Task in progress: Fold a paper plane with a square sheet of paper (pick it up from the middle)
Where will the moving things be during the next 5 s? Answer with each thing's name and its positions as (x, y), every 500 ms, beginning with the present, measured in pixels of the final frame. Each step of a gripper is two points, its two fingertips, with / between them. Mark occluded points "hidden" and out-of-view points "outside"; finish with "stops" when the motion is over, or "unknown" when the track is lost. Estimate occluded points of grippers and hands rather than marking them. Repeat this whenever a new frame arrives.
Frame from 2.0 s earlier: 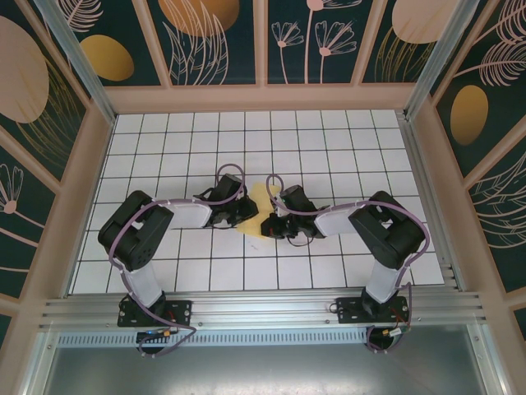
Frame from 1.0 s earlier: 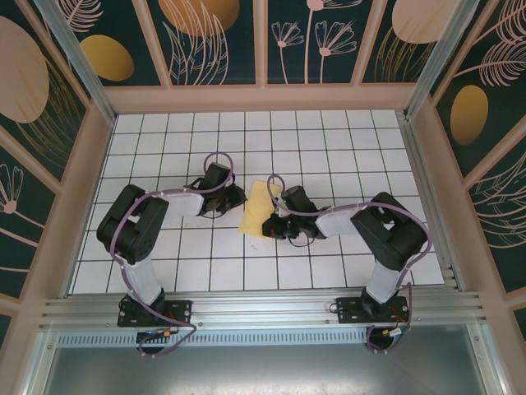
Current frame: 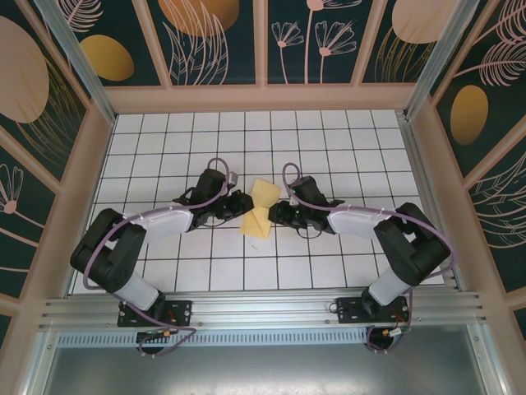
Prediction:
yellow paper sheet: (261, 209) (261, 209) (260, 209) (259, 210) (265, 212) (273, 214) (279, 216) stops
robot's left gripper: (251, 206)/(254, 205) (257, 206)/(258, 205) (255, 211)/(256, 210) (254, 211)/(256, 210) (253, 202)/(257, 200) (219, 189)/(227, 186) (179, 198)/(185, 192) (198, 203)/(205, 198) (250, 212)/(256, 209) (262, 209)/(266, 207) (261, 210)/(265, 208)
robot's right gripper: (270, 216)/(279, 218) (268, 217)/(277, 220) (266, 214)/(274, 218) (264, 213)/(269, 215) (269, 214)/(269, 214) (288, 195)/(289, 195) (271, 223)/(274, 222) (254, 221)/(269, 220) (295, 208)/(307, 212) (290, 211)/(298, 214) (285, 210)/(288, 211)

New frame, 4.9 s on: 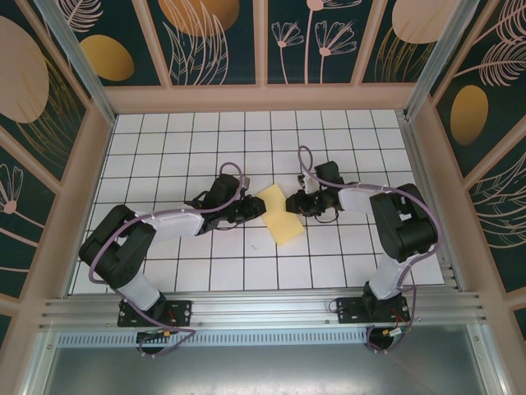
robot's left gripper: (261, 210)/(266, 208) (259, 209)/(264, 208) (260, 220)/(271, 222) (268, 235)/(283, 245) (270, 232)/(282, 242) (275, 234)/(277, 235) (273, 232)/(283, 240) (273, 232)/(283, 242) (279, 232)/(279, 232) stops
robot's right gripper: (285, 209)/(289, 210) (289, 213)/(290, 214) (283, 217)/(284, 217) (284, 215)/(285, 215) (284, 215)/(285, 215) (284, 215)/(285, 216) (285, 215)/(285, 215) (285, 215)/(285, 215) (285, 215)/(285, 215) (291, 203)/(296, 207) (281, 192)/(282, 192)

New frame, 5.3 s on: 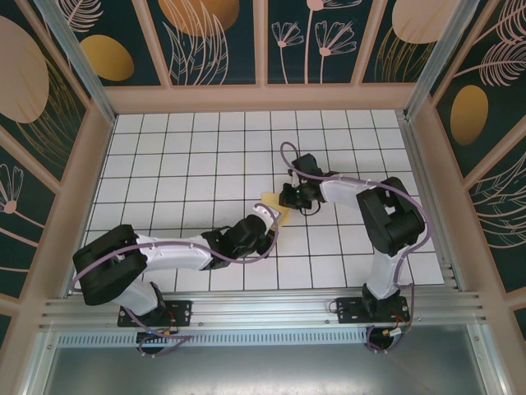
robot's left gripper: (275, 231)/(275, 231) (273, 227)/(273, 227) (269, 224)/(269, 224) (267, 222)/(267, 222) (266, 223)/(266, 223) stops

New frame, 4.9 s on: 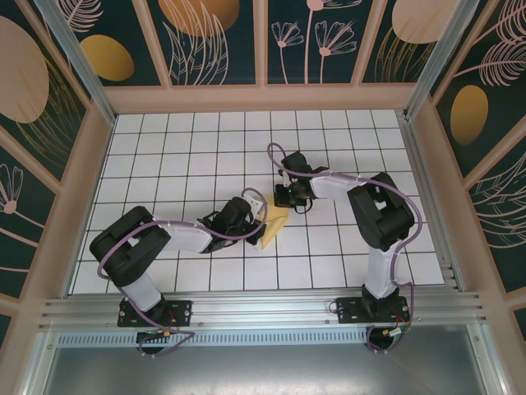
robot's right gripper: (278, 204)/(279, 204) (278, 204)/(279, 204) (277, 202)/(280, 202) (277, 214)/(277, 215) (276, 224)/(276, 224) (278, 217)/(279, 217) (283, 221)/(284, 222) (288, 216)/(289, 216) (288, 217)/(289, 217) (276, 224)/(277, 225) (275, 228)/(276, 228)

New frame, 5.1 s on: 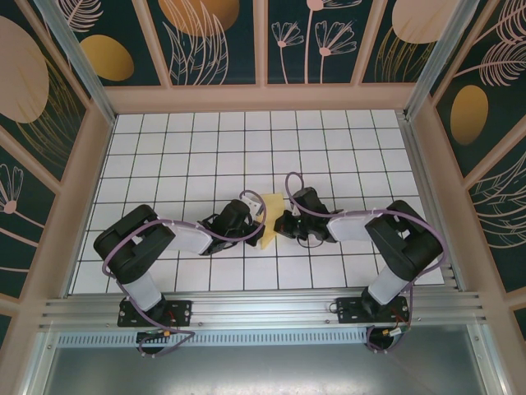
robot's right gripper: (275, 228)/(276, 228) (269, 237)/(270, 237) (265, 237)/(265, 237) (262, 241)/(263, 242) (259, 245)/(259, 245) (257, 245)/(258, 245) (257, 248)/(257, 248) (271, 226)/(271, 226) (271, 227)/(272, 227) (275, 222)/(275, 222) (278, 218)/(278, 218)

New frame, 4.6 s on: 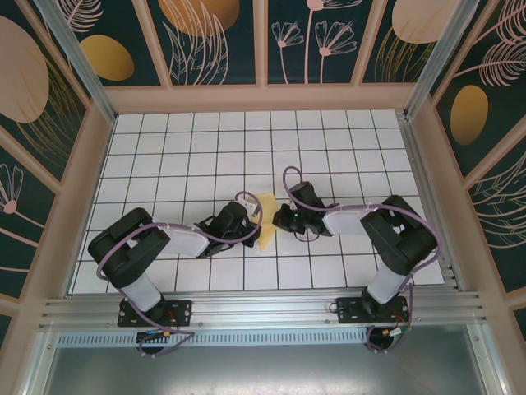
robot's left gripper: (259, 229)/(259, 229) (259, 229)/(259, 229) (249, 211)/(260, 213) (268, 216)/(269, 217) (267, 220)/(267, 220) (263, 226)/(263, 226) (262, 228)/(262, 228) (262, 228)/(262, 228) (262, 228)/(262, 228) (262, 227)/(262, 227) (259, 220)/(262, 220)
robot's right gripper: (275, 221)/(275, 222) (277, 218)/(278, 218) (277, 217)/(278, 217) (275, 206)/(276, 206) (278, 208)/(281, 209) (277, 212)/(283, 215) (277, 216)/(284, 219) (274, 215)/(281, 218) (271, 212)/(277, 215) (272, 219)/(273, 220) (274, 222)/(275, 222)

